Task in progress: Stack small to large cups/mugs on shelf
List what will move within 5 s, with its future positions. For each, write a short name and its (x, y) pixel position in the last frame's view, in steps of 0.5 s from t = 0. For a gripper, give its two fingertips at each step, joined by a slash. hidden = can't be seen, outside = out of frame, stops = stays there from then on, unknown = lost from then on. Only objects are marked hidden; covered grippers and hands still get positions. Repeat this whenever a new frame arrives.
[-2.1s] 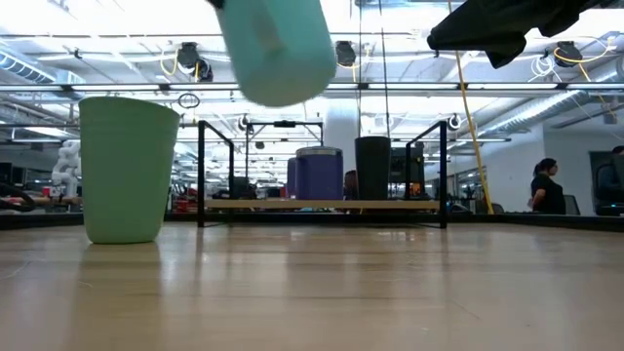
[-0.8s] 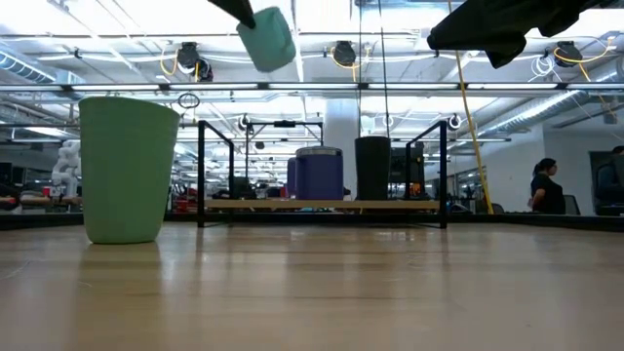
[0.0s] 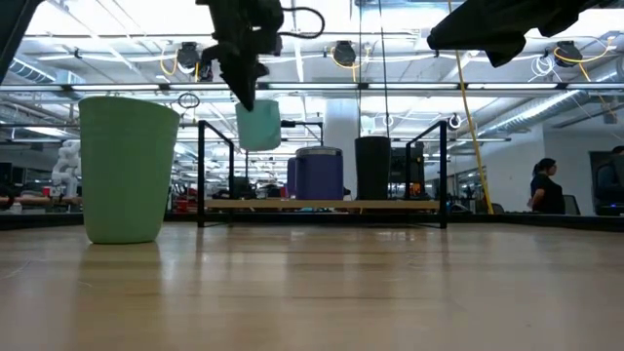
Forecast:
mint teal mug: (258, 125) (257, 145) (259, 155) (258, 161) (259, 170) (261, 175) stops
robot's left gripper: (250, 110)/(249, 110) (250, 129)/(250, 129) (252, 141)/(252, 141) (253, 144)/(253, 144) (253, 157)/(253, 157) (256, 157)/(254, 157) (255, 157)/(253, 157) (253, 139)/(251, 139) (250, 88)/(248, 87) (223, 37)/(219, 34) (187, 4)/outside
robot's right gripper: (433, 43)/(431, 48) (433, 43)/(431, 48) (433, 43)/(431, 48) (433, 43)/(431, 48) (432, 39)/(429, 44) (432, 40)/(429, 44) (432, 40)/(429, 44) (432, 39)/(429, 44) (431, 38)/(429, 43) (430, 34)/(428, 39) (429, 30)/(427, 36)

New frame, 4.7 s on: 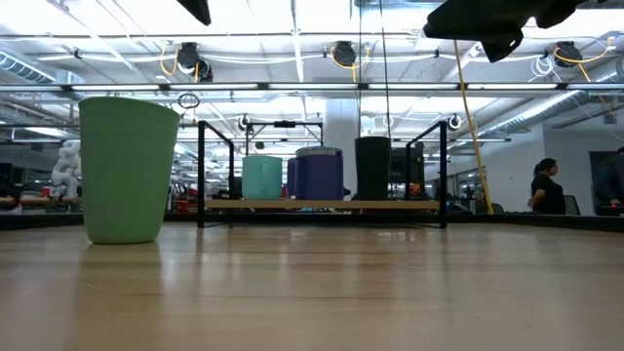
tall green cup: (127, 168) (127, 168) (127, 168) (127, 168) (127, 168) (127, 168) (127, 168) (127, 168) (128, 167) (143, 140) (200, 29)
robot's left gripper: (207, 25)/(202, 21) outside outside outside outside (120, 1)/outside (136, 35)/(95, 15) (118, 94)/(70, 82) (116, 122)/(77, 117) (102, 105)/(99, 104) outside
robot's right gripper: (429, 31)/(427, 36) (429, 30)/(427, 36) (429, 31)/(427, 36) (429, 31)/(427, 36) (429, 31)/(427, 36) (429, 31)/(427, 36) (428, 31)/(426, 36) (428, 31)/(426, 36) (428, 31)/(426, 36) (428, 31)/(426, 36) outside

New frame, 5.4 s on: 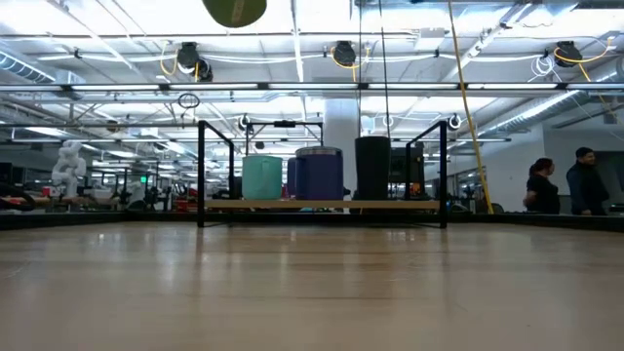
tall green cup: (234, 6) (237, 3) (250, 2) (256, 2) (254, 2) (253, 2) (263, 1) (267, 2) (285, 3) (320, 4) (334, 3)

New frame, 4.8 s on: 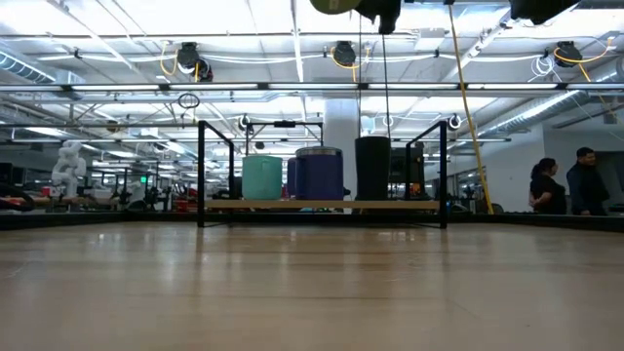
tall green cup: (334, 3) hidden hidden hidden hidden (317, 1) (317, 3) (317, 5) (317, 6) (318, 17) (312, 37)
robot's left gripper: outside outside (291, 7)/outside outside (326, 12)/outside (329, 5)/outside (329, 4)/outside (328, 7)/outside (326, 15)/outside (316, 50)/(320, 26) (299, 85)/(302, 70)
robot's right gripper: outside outside outside outside outside outside outside outside/(320, 8) outside outside outside

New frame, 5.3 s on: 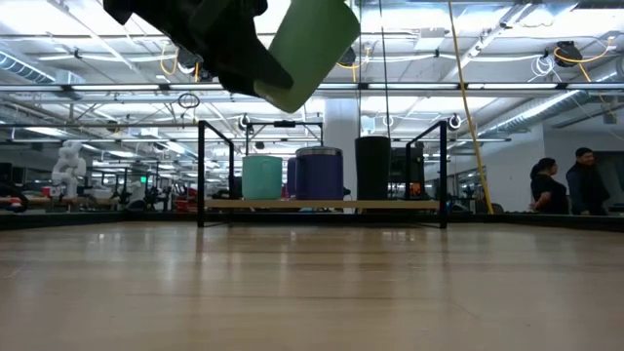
tall green cup: (308, 50) (308, 49) (308, 49) (316, 53) (343, 71) (370, 92) (390, 118) (388, 151) (384, 158) stops
robot's left gripper: (289, 99)/(291, 87) (290, 99)/(288, 87) (290, 98)/(288, 87) (293, 94)/(293, 79) (284, 70)/(285, 49) (281, 64)/(281, 43) (283, 55)/(281, 35) stops
robot's right gripper: outside (324, 9)/(327, 25) (321, 18)/(323, 23) (324, 21)/(324, 22) (349, 43)/(349, 43) (375, 56)/(375, 56) (384, 89)/(384, 89) (384, 126)/(384, 126) (379, 131)/(380, 131) stops

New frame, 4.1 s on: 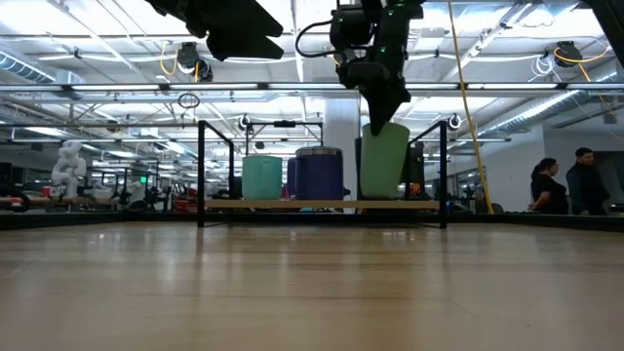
robot's left gripper: (283, 55)/(281, 36) (283, 55)/(281, 36) (283, 56)/(281, 36) (283, 55)/(281, 36) (283, 55)/(281, 36) (281, 60)/(278, 42) (232, 52)/(210, 31) (149, 34)/(94, 7) (59, 36)/outside outside outside
robot's right gripper: (379, 131)/(380, 131) (376, 131)/(380, 131) (377, 130)/(380, 131) (378, 130)/(379, 130) (375, 130)/(377, 130) (377, 88)/(383, 92) (379, 28)/(383, 37) outside/(390, 6) (377, 32)/(377, 47) (362, 35)/(362, 53) (353, 20)/(355, 40)

